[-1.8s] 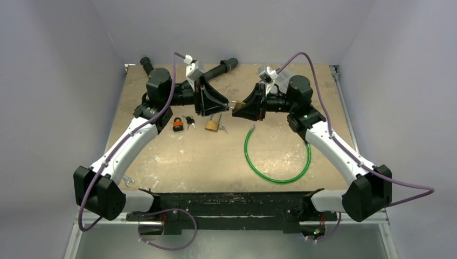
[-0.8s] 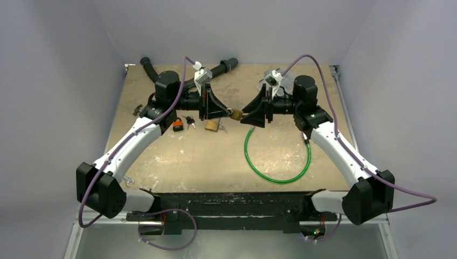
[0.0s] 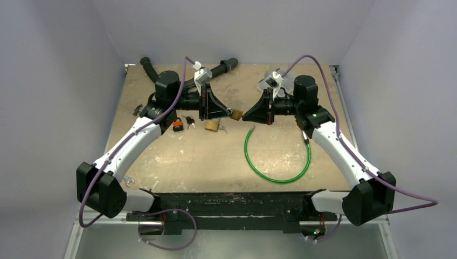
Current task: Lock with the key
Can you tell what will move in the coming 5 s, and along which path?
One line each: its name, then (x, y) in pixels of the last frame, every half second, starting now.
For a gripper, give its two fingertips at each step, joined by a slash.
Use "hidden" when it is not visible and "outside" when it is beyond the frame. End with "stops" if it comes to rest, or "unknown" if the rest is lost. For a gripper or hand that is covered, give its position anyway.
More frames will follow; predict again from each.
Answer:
small brass padlock: (234, 114) (225, 103) (227, 106) (238, 123) (240, 126) stops
small silver padlock key: (243, 116) (252, 114) (255, 111) (255, 114) (252, 117) (250, 119) (248, 121) stops
robot's left gripper: (230, 112)/(230, 113) (219, 100)/(219, 101) (225, 104)/(226, 105) (236, 122)/(237, 123) (239, 124)/(239, 125) (238, 123)/(240, 124) (235, 119)/(241, 124) (234, 115)/(242, 122) (231, 111)/(240, 121) (226, 107)/(237, 117) (224, 114)/(236, 124)
robot's right gripper: (243, 117)/(243, 117) (256, 114)/(256, 114) (259, 110)/(259, 109) (257, 113)/(257, 113) (253, 117)/(253, 117) (249, 117)/(250, 117) (248, 119)/(248, 119) (246, 120)/(252, 119) (276, 112)/(286, 109) (302, 137)/(316, 134) (303, 146)/(314, 144)

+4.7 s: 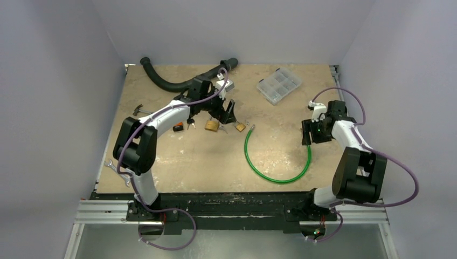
green cable lock: (278, 155) (280, 155) (282, 156) (282, 156) (281, 155) (280, 154) (278, 154) (273, 153) (270, 152) stops
silver cable lock keys: (302, 129) (301, 129) (301, 129) (301, 127) (300, 123) (294, 118) (285, 116) (278, 116) (275, 116) stops
robot's left gripper: (224, 109)/(236, 120) (227, 118)/(239, 129) (239, 136)/(249, 145) (246, 139)/(254, 145) (253, 142)/(254, 143) (264, 143)/(265, 144) (268, 142)/(268, 143) (266, 134)/(267, 135) (261, 134)/(262, 135) stops
robot's right gripper: (303, 143)/(315, 141) (304, 149)/(315, 147) (311, 147)/(312, 147) (310, 146)/(311, 146) (311, 142)/(312, 141) (304, 137)/(305, 137) (295, 134)/(295, 134) (287, 135)/(287, 135) (285, 134)/(285, 134) stops

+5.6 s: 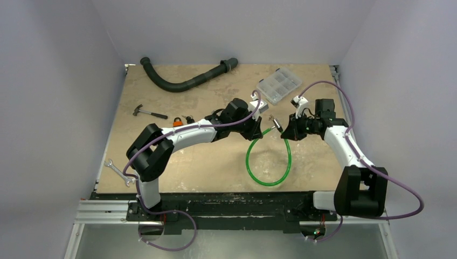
green cable lock: (268, 153) (268, 152) (269, 153) (265, 154) (264, 155) (266, 156) (262, 159) (264, 159) (272, 160) (273, 162) (269, 157)
silver cable lock keys: (270, 118) (267, 119) (264, 119) (258, 120) (256, 123) (253, 126) (247, 129) (245, 133) (249, 134) (248, 138) (241, 139)
robot's left gripper: (261, 135)/(262, 136) (262, 134)/(263, 135) (259, 135)/(260, 136) (257, 130)/(263, 136) (237, 119)/(243, 135) (237, 114)/(239, 130) (243, 122)/(244, 132) (247, 128)/(247, 129) (250, 131)/(251, 132) (248, 135)/(249, 135) (239, 135)/(239, 136)
robot's right gripper: (281, 135)/(282, 135) (279, 136)/(279, 135) (277, 135)/(278, 134) (272, 136)/(272, 135) (272, 136)/(272, 136) (270, 136)/(271, 135) (264, 138)/(264, 137) (264, 138)/(265, 137) (269, 138)/(269, 137) stops

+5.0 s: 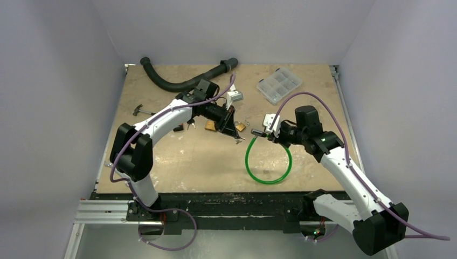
green cable lock: (268, 157) (278, 150) (288, 142) (286, 142) (278, 141) (269, 146) (264, 149) stops
silver cable lock keys: (240, 140) (242, 128) (250, 120) (264, 119) (264, 113) (265, 111) (263, 113) (269, 115) (279, 126) (283, 133) (283, 136)
robot's left gripper: (238, 136)/(239, 136) (235, 134)/(236, 135) (248, 115)/(248, 116) (262, 116)/(263, 116) (263, 110)/(264, 111) (263, 109)/(264, 109) (260, 112)/(261, 112) (265, 111)/(266, 112) (278, 125)/(279, 125) (280, 127)/(282, 128) (274, 124)/(283, 132)
robot's right gripper: (269, 137)/(269, 136) (274, 133)/(275, 132) (296, 121)/(297, 120) (295, 126)/(296, 125) (286, 123)/(287, 123) (275, 127)/(275, 127) (267, 131)/(271, 129) (286, 126)/(295, 123) (300, 132)/(314, 129) stops

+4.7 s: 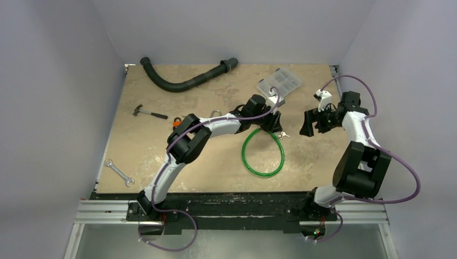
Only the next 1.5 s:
robot's left gripper: (279, 126)/(282, 130) (268, 113)/(279, 123) (198, 101)/(213, 108) (153, 121)/(170, 122)
robot's right gripper: (300, 132)/(315, 127) (291, 127)/(305, 121) (279, 131)/(292, 121) (282, 133)/(298, 125)

